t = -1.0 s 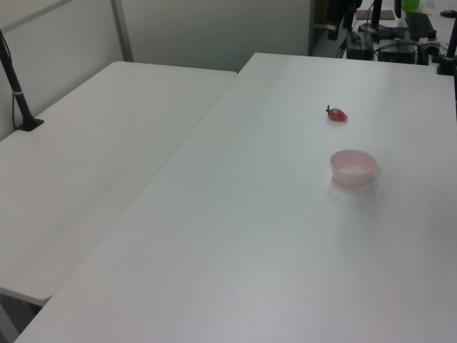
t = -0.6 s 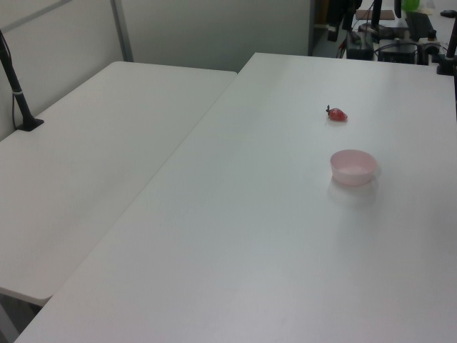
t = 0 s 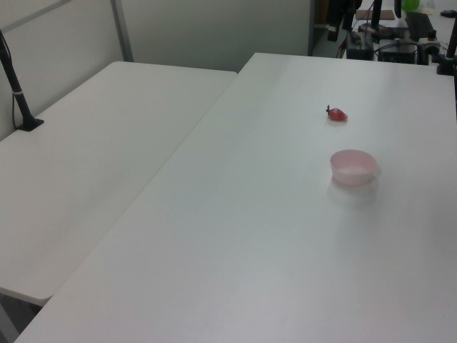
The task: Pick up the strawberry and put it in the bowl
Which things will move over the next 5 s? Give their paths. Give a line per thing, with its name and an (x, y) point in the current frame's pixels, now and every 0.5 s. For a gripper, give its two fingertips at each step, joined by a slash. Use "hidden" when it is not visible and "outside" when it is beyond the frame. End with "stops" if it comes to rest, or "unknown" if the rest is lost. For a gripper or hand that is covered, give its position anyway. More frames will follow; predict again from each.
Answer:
red strawberry: (337, 114) (337, 114) (337, 114) (337, 114) (337, 114) (337, 115) (332, 118) (327, 113) (331, 127) (350, 145) (357, 156)
black robot gripper: (331, 40)/(346, 29) (343, 48)/(351, 36) (342, 77)/(353, 64) (341, 103)/(352, 89) (341, 116)/(350, 104) (336, 120)/(344, 110) (330, 121)/(335, 115) (325, 117)/(329, 111) (331, 131)/(331, 124) (352, 148)/(350, 141) (360, 152)/(357, 143)

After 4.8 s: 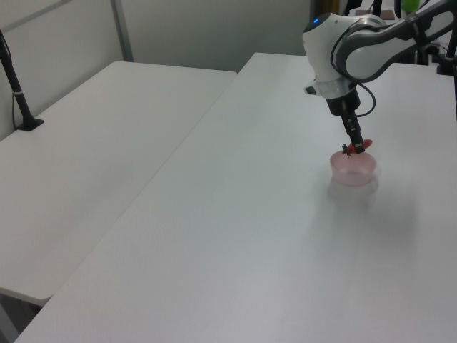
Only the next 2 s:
red strawberry: (358, 147) (354, 174) stops
black robot gripper: (360, 152)/(357, 144) (360, 151)/(356, 137) (337, 105)/(344, 87) (342, 54)/(358, 41) (349, 31)/(364, 19)

